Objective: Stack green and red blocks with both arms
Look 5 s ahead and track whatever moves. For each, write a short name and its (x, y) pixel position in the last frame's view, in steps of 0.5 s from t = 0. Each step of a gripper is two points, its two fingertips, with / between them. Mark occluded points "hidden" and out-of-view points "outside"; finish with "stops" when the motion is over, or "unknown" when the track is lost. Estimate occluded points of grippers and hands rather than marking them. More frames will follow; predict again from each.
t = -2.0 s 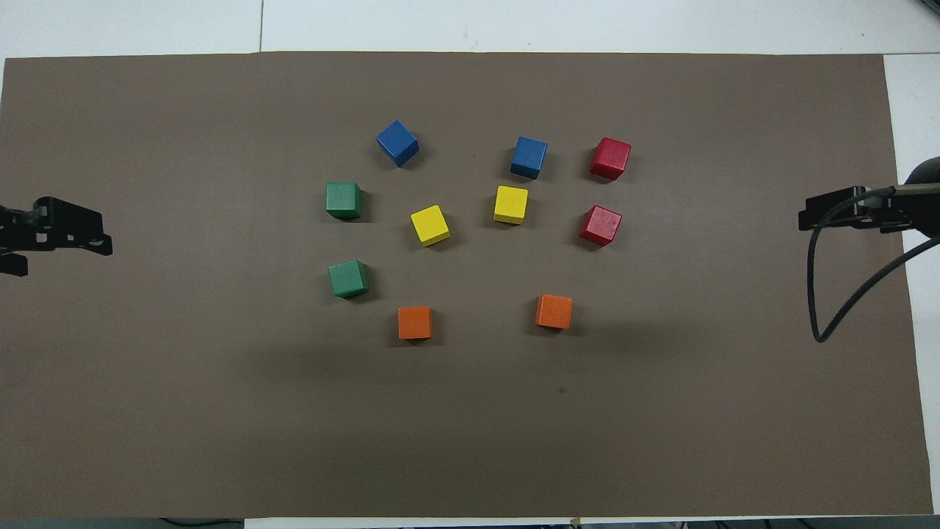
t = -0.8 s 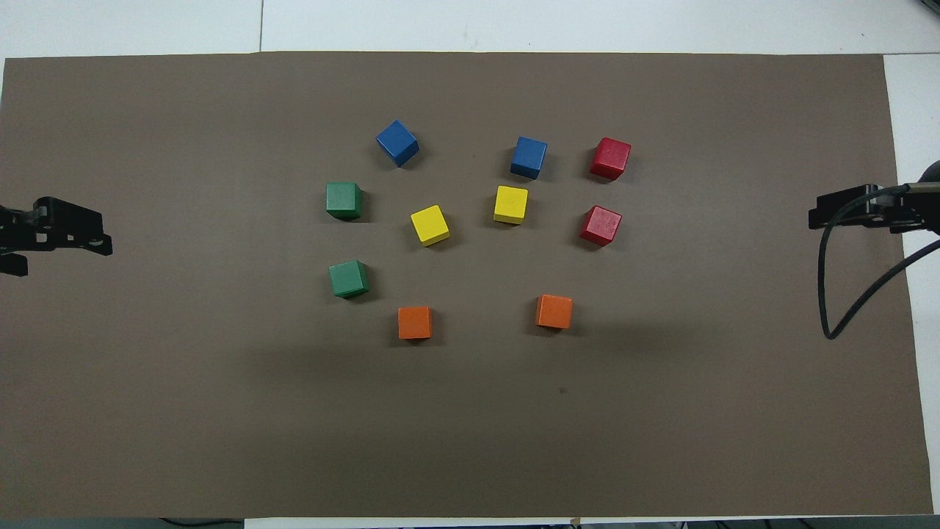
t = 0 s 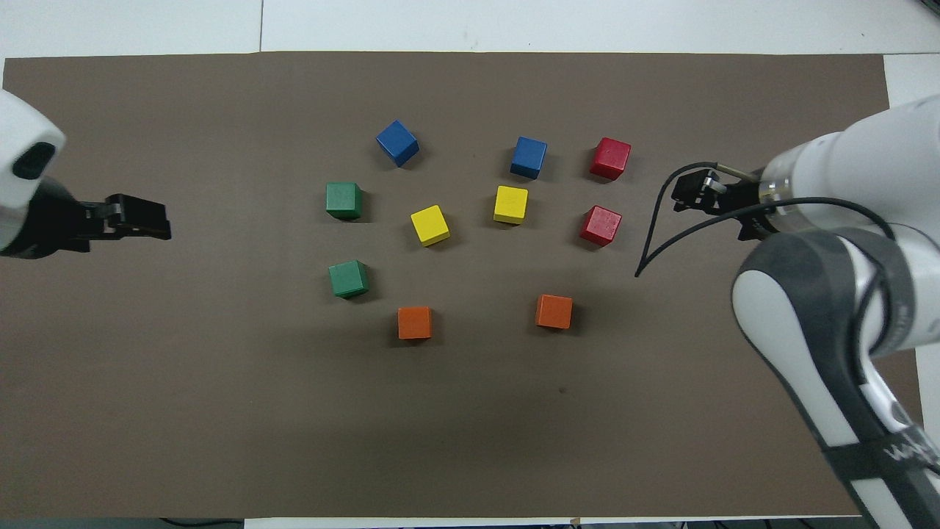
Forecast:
green block: (348, 278) (348, 278) (348, 278) (348, 278) (334, 275) (199, 251) (179, 252) (186, 254) stops
red block: (599, 225) (599, 225) (599, 225) (599, 225) (599, 225) (599, 225) (615, 224) (692, 229) (762, 248) (756, 241) (749, 235)
robot's left gripper: (159, 227)/(83, 241) (328, 230)/(268, 242) (362, 261)/(309, 268) (382, 269)/(333, 278) (347, 266)/(318, 272) (198, 255)/(169, 249) (194, 258)/(166, 250) (200, 257)/(163, 249) (264, 185)/(208, 193) (354, 184)/(302, 192) (358, 188)/(309, 196)
robot's right gripper: (742, 231)/(682, 205) (670, 234)/(620, 206) (662, 234)/(612, 208) (642, 232)/(594, 211) (632, 231)/(585, 209) (621, 230)/(579, 210) (612, 228)/(586, 215) (723, 225)/(691, 218) (781, 247)/(750, 245) (779, 238)/(749, 239) (778, 230)/(727, 233)

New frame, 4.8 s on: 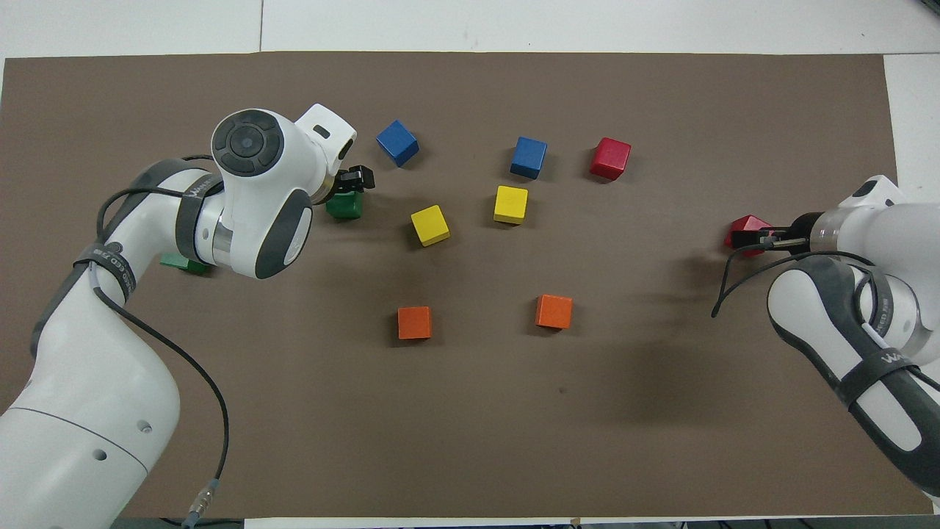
green block: (344, 200) (344, 200) (241, 207) (171, 220) (160, 228) (151, 240) (163, 240) stops
red block: (611, 157) (611, 157) (611, 157) (611, 157) hidden (611, 157) hidden (774, 207) (767, 214) (761, 221) (758, 223)
robot's left gripper: (352, 180)/(302, 189) (352, 197)/(319, 202) (261, 210)/(229, 207) (180, 230)/(149, 224) (179, 236)/(149, 230) (169, 246)/(139, 240) (175, 246)/(145, 240) (179, 247)/(149, 241) (193, 249)/(142, 239) (148, 224)/(85, 211) (80, 230)/(0, 216)
robot's right gripper: (785, 235)/(735, 237) (759, 199)/(701, 195) (679, 162)/(628, 144) (649, 148)/(600, 129) (632, 152)/(583, 137) (620, 158)/(588, 148) (663, 156)/(634, 148) (788, 198)/(756, 188) (790, 212)/(761, 200) (769, 215)/(741, 203) (767, 219)/(739, 207)

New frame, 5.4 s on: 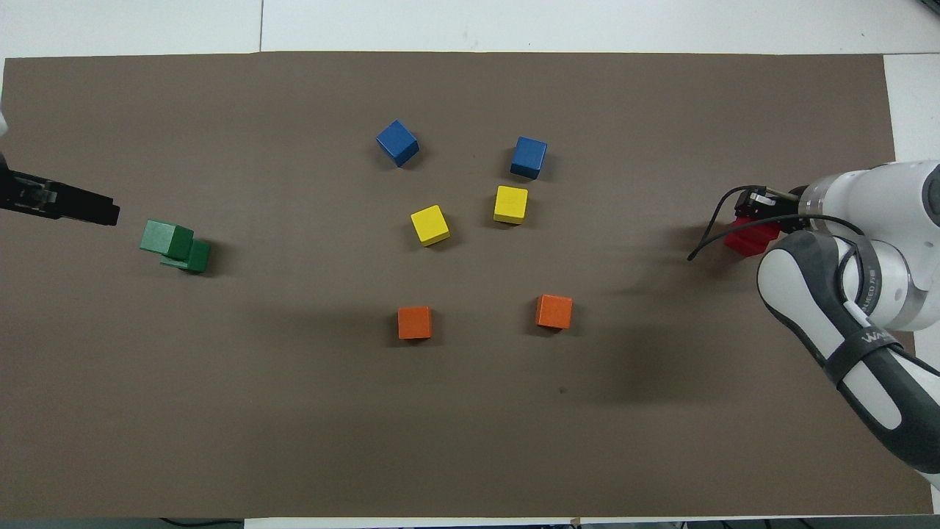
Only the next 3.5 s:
robot's left gripper: (107, 213)/(27, 200) (127, 208)/(49, 197) (116, 208)/(37, 197) (109, 203)/(26, 193) (110, 197)/(27, 192) (114, 198)/(30, 193) (117, 207)/(35, 202) (118, 210)/(36, 205)
robot's right gripper: (769, 223)/(741, 210) (774, 229)/(736, 212) (789, 226)/(739, 205) (842, 216)/(773, 202) (869, 253)/(794, 256) (899, 257)/(819, 259) stops

